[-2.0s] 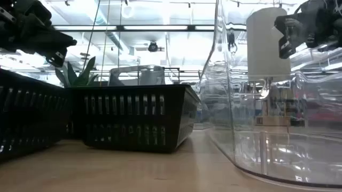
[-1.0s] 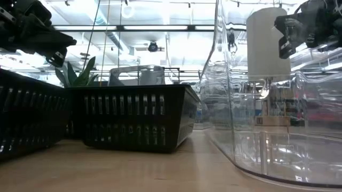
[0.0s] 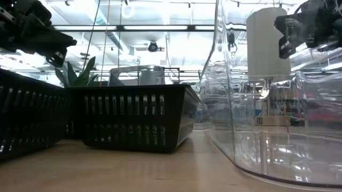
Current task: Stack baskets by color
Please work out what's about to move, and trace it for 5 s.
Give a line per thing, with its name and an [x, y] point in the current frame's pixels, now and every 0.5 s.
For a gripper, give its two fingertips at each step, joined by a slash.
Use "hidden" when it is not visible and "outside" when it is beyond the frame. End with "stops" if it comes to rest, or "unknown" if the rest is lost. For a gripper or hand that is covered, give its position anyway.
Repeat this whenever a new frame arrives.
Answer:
robot's right gripper: [276, 22]/[273, 24] [276, 22]/[273, 24] [276, 22]/[273, 24] [275, 13]/[272, 16] [261, 34]/[260, 36] [259, 46]/[258, 48] [243, 44]/[242, 46] [224, 39]/[223, 41] [223, 45]/[222, 47] [229, 63]/[227, 66] [226, 64]/[223, 67]

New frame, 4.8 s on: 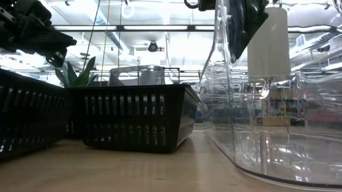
clear plastic bin: [286, 99] [286, 99] [286, 99] [286, 99] [279, 96] [259, 62] [236, 21] [224, 37] [219, 44] [218, 55] [217, 73]
robot's right gripper: [228, 62]/[224, 66] [225, 64]/[223, 68] [234, 83]/[230, 84] [242, 101]/[240, 101] [244, 100]/[243, 101] [233, 64]/[233, 65] [210, 33]/[210, 33] [214, 52]/[214, 52] [213, 55]/[212, 55] [212, 67]/[212, 67] [212, 78]/[212, 78]

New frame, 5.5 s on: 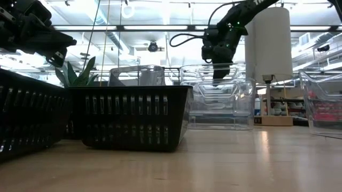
clear plastic bin: [332, 105] [332, 105] [332, 105] [332, 105] [332, 105] [332, 105] [330, 101] [302, 62] [253, 20] [228, 25] [225, 40]
robot's right gripper: [212, 82]/[212, 84] [208, 68]/[209, 70] [245, 65]/[243, 68] [302, 65]/[299, 68] [326, 69]/[321, 72] outside/[335, 98] outside [304, 68]/[304, 68] [233, 17]/[233, 17] [215, 42]/[215, 42] [215, 56]/[215, 56]

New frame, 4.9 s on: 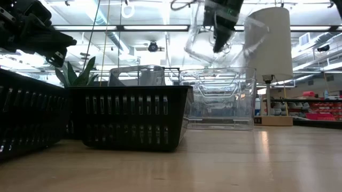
clear plastic bin: [217, 95] [219, 94] [226, 93] stops
clear plastic bin: [226, 36] [226, 51] [229, 66] [228, 80] stops
clear plastic bin: [219, 105] [220, 104] [227, 103] stops
robot's left gripper: [74, 41]/[72, 40] [74, 41]/[73, 40] [74, 41]/[73, 40] [74, 41]/[73, 40] [74, 41]/[72, 39] [74, 41]/[72, 39] [74, 41]/[72, 39] [74, 41]/[72, 40] [74, 40]/[73, 38] [79, 25]/[79, 23] [90, 33]/[90, 32]
robot's right gripper: [215, 51]/[215, 51] [214, 70]/[214, 70] [214, 81]/[214, 82] [215, 73]/[215, 74] [162, 44]/[164, 49] [154, 51]/[155, 56] [139, 36]/[140, 39] [148, 23]/[149, 27] [182, 3]/[180, 5] outside outside

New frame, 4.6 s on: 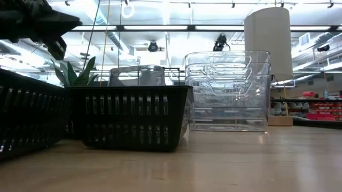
robot's left gripper: [80, 22]/[80, 21] [93, 35]/[93, 34] [105, 29]/[104, 26] [118, 38]/[117, 35] [125, 39]/[124, 36] [140, 52]/[139, 47] [148, 66]/[145, 60] [143, 83]/[141, 79] [142, 81]/[142, 80] [150, 82]/[147, 80] [148, 107]/[145, 108]
robot's right gripper: outside outside outside [270, 20]/[270, 20] [266, 13]/[266, 14] stops

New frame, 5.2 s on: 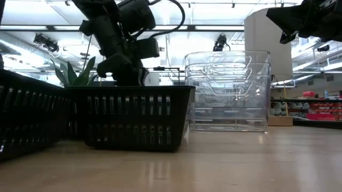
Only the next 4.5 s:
grey translucent bin: hidden [142, 94] [131, 72] [115, 69] [102, 75] [104, 76] [103, 78] [99, 86] [96, 96] [96, 103]
robot's left gripper: [148, 104]/[147, 105] [145, 90]/[145, 90] [134, 62]/[134, 62] [105, 66]/[105, 66] [94, 71]/[94, 71] [92, 70]/[92, 70] [93, 72]/[93, 72] [96, 79]/[96, 79] [103, 71]/[97, 70] [66, 51]/[58, 42]

